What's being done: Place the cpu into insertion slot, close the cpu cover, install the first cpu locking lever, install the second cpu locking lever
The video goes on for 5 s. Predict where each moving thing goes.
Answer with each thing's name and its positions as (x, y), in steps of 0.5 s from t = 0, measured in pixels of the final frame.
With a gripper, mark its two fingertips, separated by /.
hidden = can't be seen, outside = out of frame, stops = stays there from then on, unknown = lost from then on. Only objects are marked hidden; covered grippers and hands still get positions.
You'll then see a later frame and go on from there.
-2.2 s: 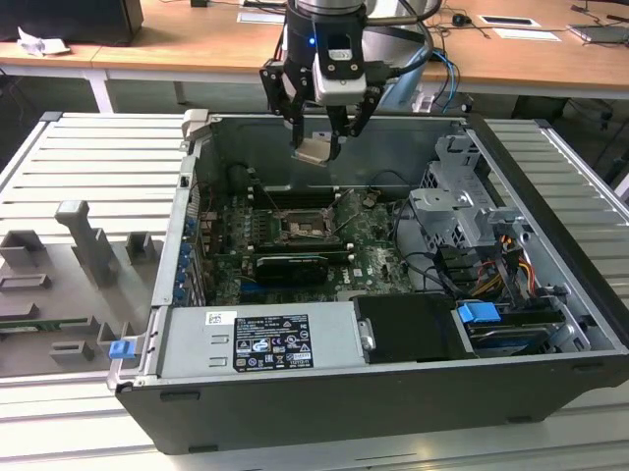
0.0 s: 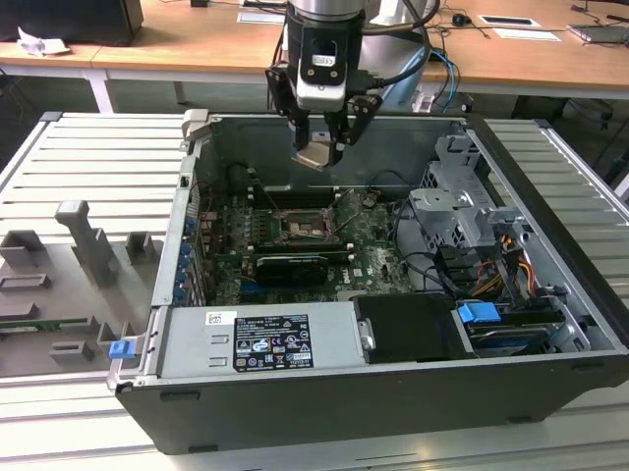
silver square cpu: (314, 155) (315, 157) (315, 158) (316, 160) (316, 162) (316, 164) (316, 166) (316, 167) stops
gripper: (332, 165)/(304, 153) (332, 167)/(305, 153) (332, 168)/(307, 154) (332, 172)/(308, 157) (332, 175)/(308, 160) (331, 177)/(309, 161) (331, 178)/(310, 161) (331, 180)/(310, 163) stops

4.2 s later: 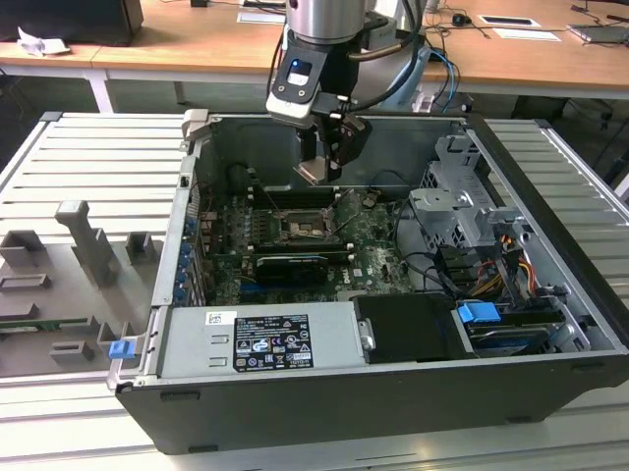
silver square cpu: (316, 170) (316, 171) (316, 172) (316, 174) (317, 176) (317, 177) (317, 179) (317, 181) stops
gripper: (331, 182)/(310, 165) (331, 184)/(311, 166) (330, 185)/(311, 167) (330, 186)/(311, 169) (330, 189)/(312, 170) (329, 191)/(313, 172) (329, 192)/(314, 173) (328, 194)/(315, 174) (328, 196)/(316, 176) stops

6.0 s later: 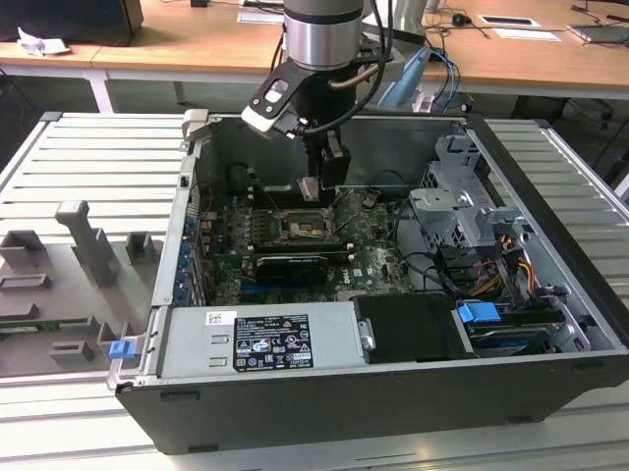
silver square cpu: (317, 187) (318, 189) (318, 190) (318, 192) (318, 194) (318, 196) (317, 203) (316, 207) (316, 209) stops
gripper: (326, 203)/(318, 182) (325, 204)/(319, 184) (324, 206)/(320, 185) (323, 208)/(320, 187) (323, 210)/(320, 189) (322, 212)/(321, 191) (321, 217)/(319, 197) (321, 222)/(317, 201) (320, 224)/(316, 204) stops

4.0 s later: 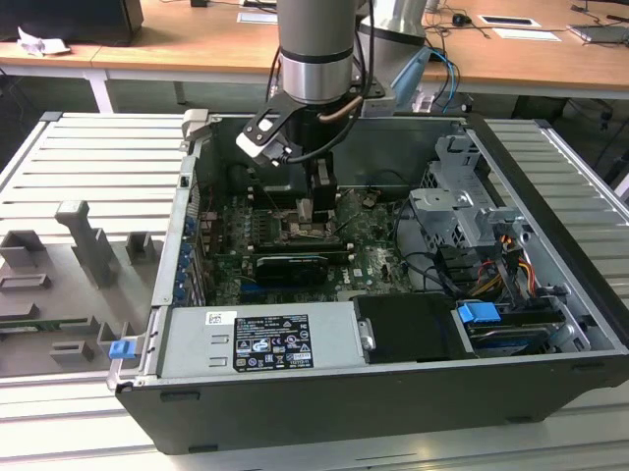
silver square cpu: (316, 209) (315, 211) (314, 212) (314, 214) (313, 216) (312, 217) (311, 219) (309, 219) stops
gripper: (320, 224)/(316, 204) (319, 227)/(315, 206) (318, 228)/(314, 207) (317, 229)/(313, 208) (316, 230)/(312, 210) (315, 232)/(312, 212) (314, 233)/(311, 213) (311, 235)/(308, 215) stops

